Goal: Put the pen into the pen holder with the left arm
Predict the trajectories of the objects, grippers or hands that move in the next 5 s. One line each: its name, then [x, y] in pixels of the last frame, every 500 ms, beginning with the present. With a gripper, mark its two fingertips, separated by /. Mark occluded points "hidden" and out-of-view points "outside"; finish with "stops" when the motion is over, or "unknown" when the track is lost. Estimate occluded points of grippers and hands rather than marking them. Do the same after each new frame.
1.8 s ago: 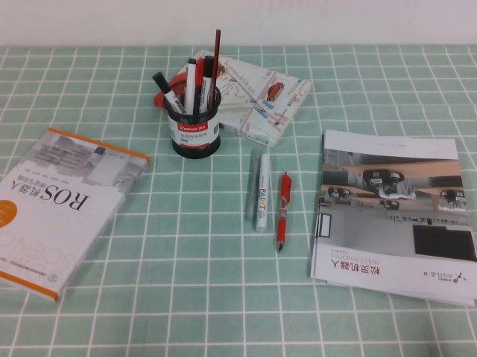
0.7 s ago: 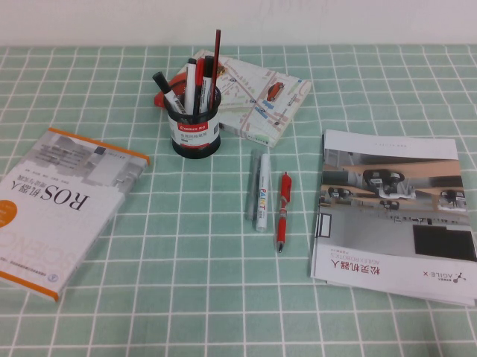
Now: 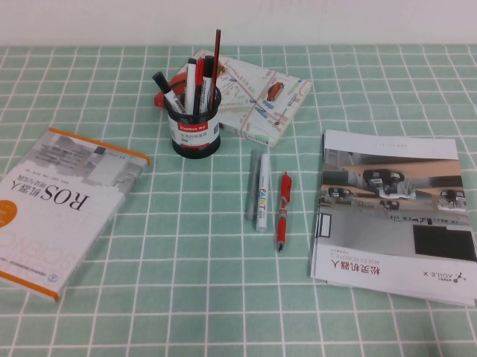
translucent grey pen: [253, 184] [253, 184] [253, 184] [253, 184] [253, 184] [245, 184] [240, 196] [239, 135] [224, 73] [212, 51] [206, 51]
robot's left gripper: outside outside [145, 197]/[145, 197] [258, 191]/[258, 192] [250, 177]/[267, 182] [241, 183]/[258, 188] [239, 202]/[242, 203] [242, 131]/[245, 132] [214, 76]/[217, 77] [207, 59]/[211, 60] [191, 50]/[194, 50]

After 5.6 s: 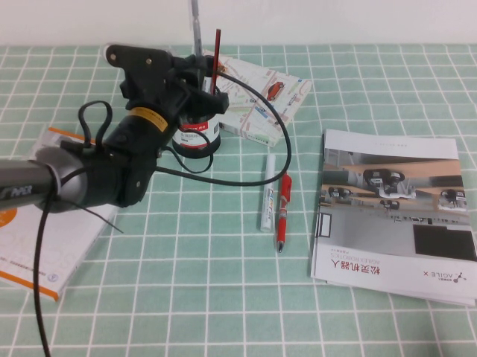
translucent grey pen: [199, 52] [203, 73] [207, 80] [212, 106] stops
robot's left gripper: [200, 63]/[203, 64] [204, 82]/[206, 83] [204, 83]/[213, 85] [191, 63]/[207, 68] [123, 94]/[124, 94] [64, 182]/[65, 182] outside outside outside stops

